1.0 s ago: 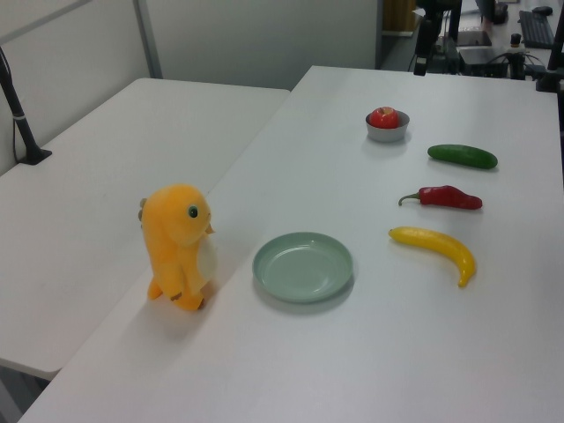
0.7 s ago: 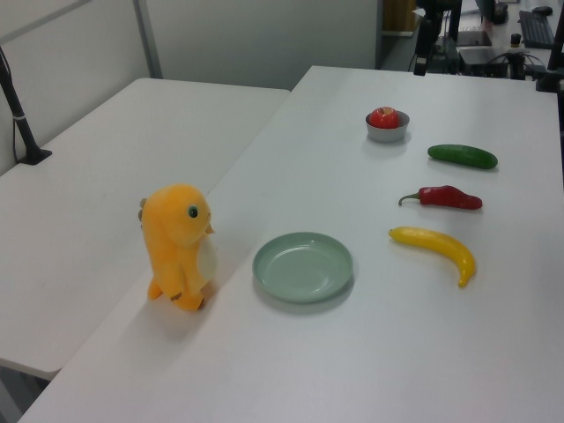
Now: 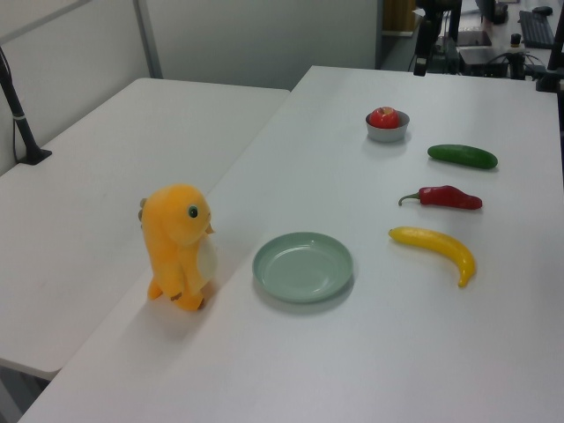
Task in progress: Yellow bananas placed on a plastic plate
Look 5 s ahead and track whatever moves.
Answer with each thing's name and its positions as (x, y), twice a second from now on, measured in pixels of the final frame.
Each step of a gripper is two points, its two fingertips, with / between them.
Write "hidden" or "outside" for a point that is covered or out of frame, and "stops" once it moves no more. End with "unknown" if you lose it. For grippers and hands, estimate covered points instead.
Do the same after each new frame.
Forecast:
yellow banana: (440, 246) (440, 246) (440, 246) (440, 246) (440, 246) (440, 246) (441, 246) (445, 245) (444, 229) (416, 187) (370, 182)
gripper: (427, 61)/(419, 75) (427, 67)/(420, 82) (446, 100)/(444, 117) (473, 156)/(471, 178) (473, 208)/(467, 235) (448, 216)/(436, 239) (444, 226)/(434, 246) (443, 237)/(439, 245) (447, 229)/(443, 237) (418, 176)/(413, 182) (377, 180)/(366, 184)

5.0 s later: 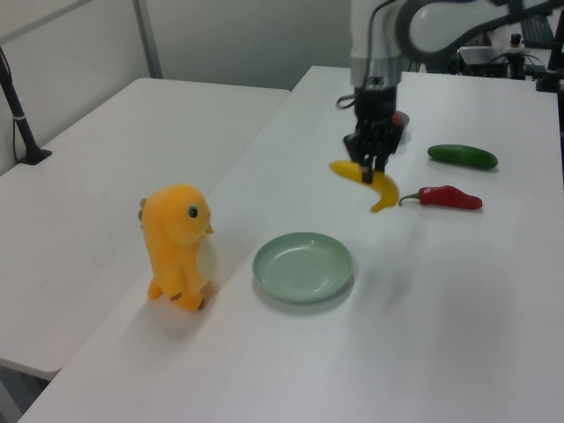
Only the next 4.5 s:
yellow banana: (371, 181) (343, 225) (326, 248) (316, 254) (314, 262) stops
gripper: (378, 179)/(367, 182) (350, 219)/(338, 223) (332, 243)/(320, 246) (323, 248)/(311, 251) (333, 245)/(302, 253) (335, 210)/(299, 218) (401, 114)/(364, 123) (469, 49)/(438, 60) (464, 41)/(448, 50) (432, 55)/(419, 68)

